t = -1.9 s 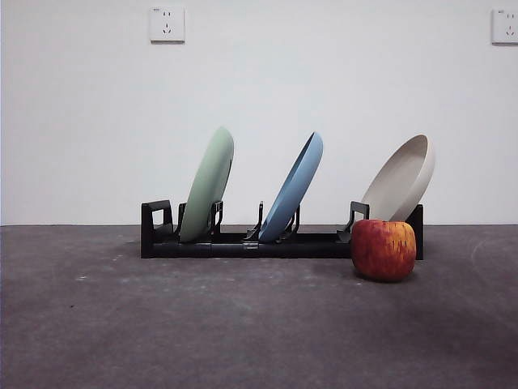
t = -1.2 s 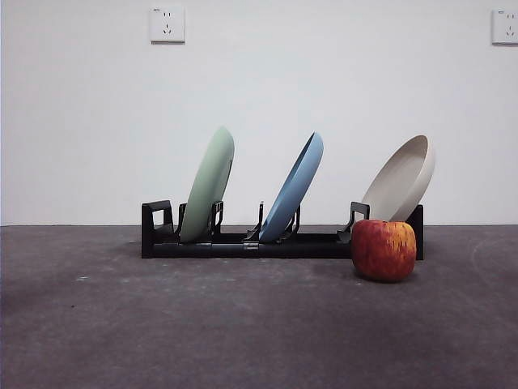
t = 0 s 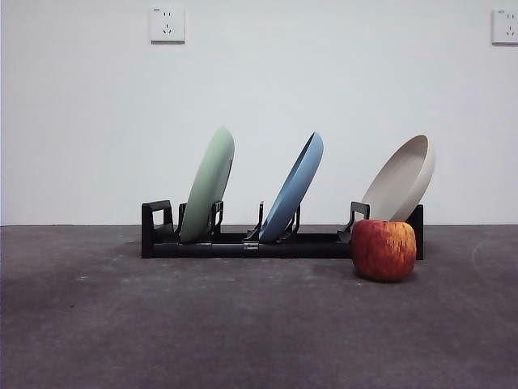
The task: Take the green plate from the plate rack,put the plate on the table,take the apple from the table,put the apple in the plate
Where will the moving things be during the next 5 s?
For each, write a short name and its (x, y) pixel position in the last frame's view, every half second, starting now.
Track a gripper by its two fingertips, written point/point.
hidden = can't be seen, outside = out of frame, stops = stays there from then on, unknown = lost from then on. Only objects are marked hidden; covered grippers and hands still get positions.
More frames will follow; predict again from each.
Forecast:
green plate: (207, 185) (207, 185) (207, 185) (207, 185) (207, 184) (208, 182) (211, 160) (187, 95) (191, 61) (247, 184) (249, 269)
left gripper: outside outside (112, 38)/(148, 3) (188, 109)/(232, 79) (203, 163)/(241, 147) (219, 152)/(229, 150) (221, 124)/(227, 125) (202, 55)/(208, 55) (215, 37)/(221, 44) (265, 187)/(271, 200) (264, 280)/(267, 298)

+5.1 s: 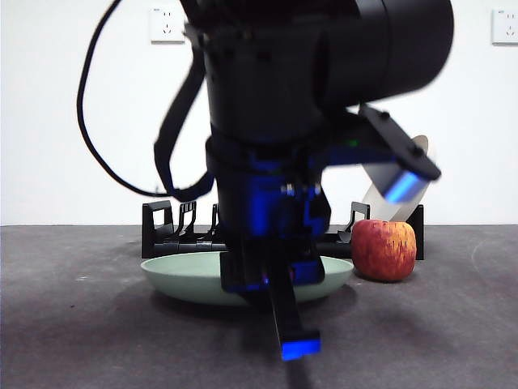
red apple: (384, 250) (384, 250) (384, 250) (384, 250) (384, 250) (384, 250) (363, 230) (306, 192) (278, 258) stops
left gripper: (263, 290)/(265, 308) (273, 283)/(281, 336) outside outside outside outside outside outside outside outside outside
right gripper: outside outside outside (393, 123)/(461, 150) (349, 230)/(411, 230) (344, 256)/(409, 252) (328, 234)/(382, 231) (270, 194)/(326, 194) (240, 259)/(301, 249) (234, 217)/(303, 219) (374, 49)/(445, 102)

